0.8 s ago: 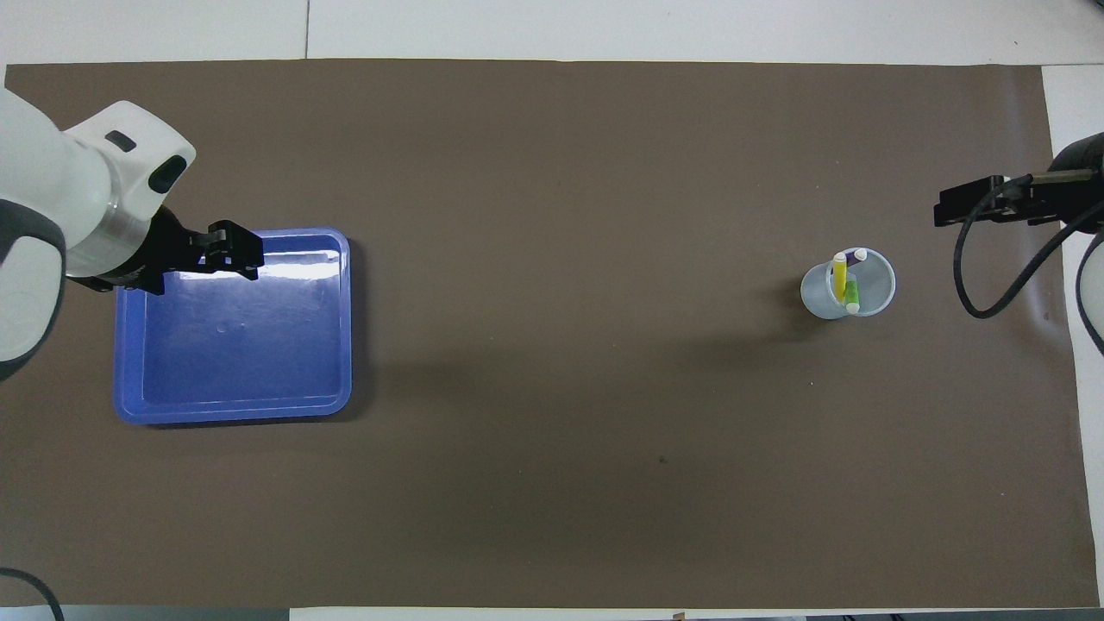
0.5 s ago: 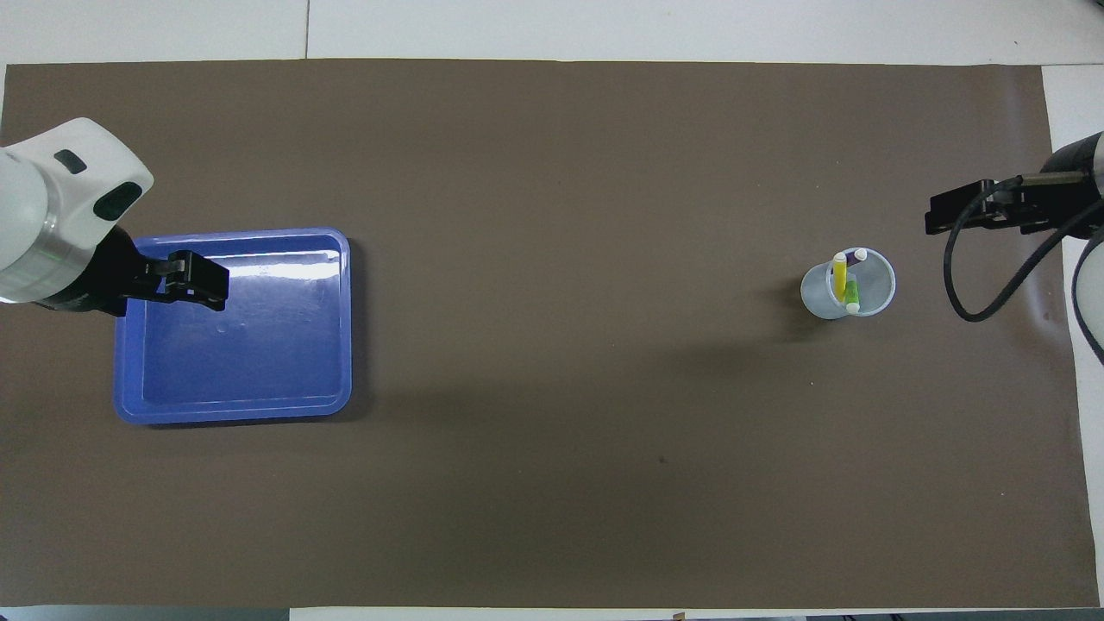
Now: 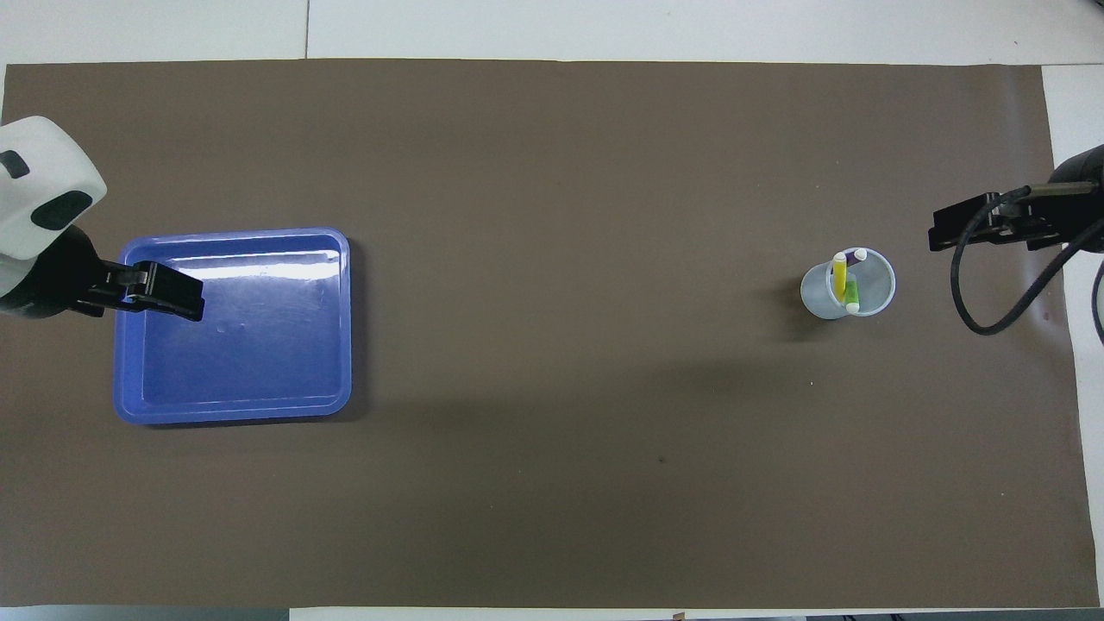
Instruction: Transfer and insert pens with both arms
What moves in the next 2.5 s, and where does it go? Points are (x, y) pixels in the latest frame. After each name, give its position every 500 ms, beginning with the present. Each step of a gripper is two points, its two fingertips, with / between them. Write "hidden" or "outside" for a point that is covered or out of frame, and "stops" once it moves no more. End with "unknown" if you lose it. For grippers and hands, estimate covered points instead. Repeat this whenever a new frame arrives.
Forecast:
robot's right gripper: (1049, 252)/(952, 254) (1017, 263)/(919, 259) (1015, 264)/(916, 259) (1025, 263)/(926, 257) (1050, 260)/(950, 253) (1067, 261)/(966, 257)

